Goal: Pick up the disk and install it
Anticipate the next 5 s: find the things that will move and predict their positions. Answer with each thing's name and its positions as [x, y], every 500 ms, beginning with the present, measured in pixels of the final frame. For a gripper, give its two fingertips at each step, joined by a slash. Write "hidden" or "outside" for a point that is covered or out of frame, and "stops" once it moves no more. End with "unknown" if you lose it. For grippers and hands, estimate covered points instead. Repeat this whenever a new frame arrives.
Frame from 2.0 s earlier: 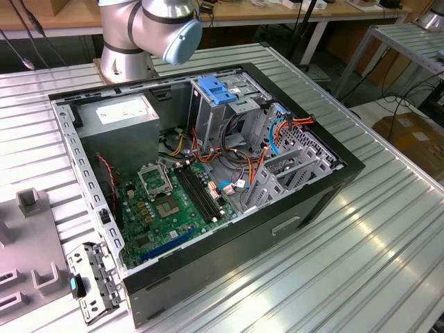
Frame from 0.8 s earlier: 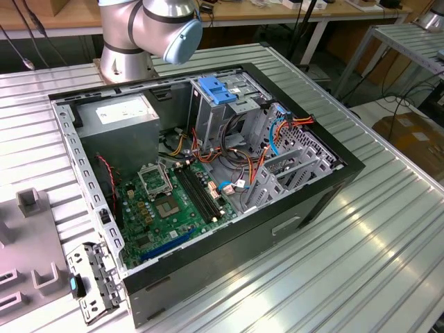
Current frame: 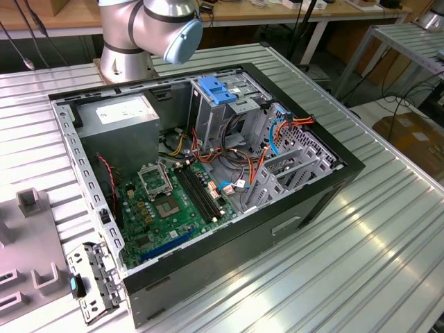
hard disk in blue caddy: hidden hidden [1, 108] [3, 104] [5, 98] [9, 89] [12, 79] [15, 70] [18, 65] [23, 63] [27, 61]

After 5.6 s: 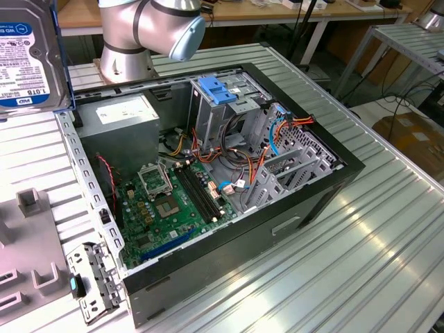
hard disk in blue caddy: [32, 58] [37, 57] [42, 56] [48, 55] [57, 53] [68, 51] [78, 50] [88, 50] [96, 50] [102, 49] [106, 49]
gripper: outside outside outside [2, 26]/[5, 39] [15, 26]/[18, 38] [29, 25]/[33, 37] [46, 24]/[50, 36] [58, 24]/[62, 35] [68, 23]/[73, 35] [75, 25]/[80, 36] [80, 27]/[84, 39]

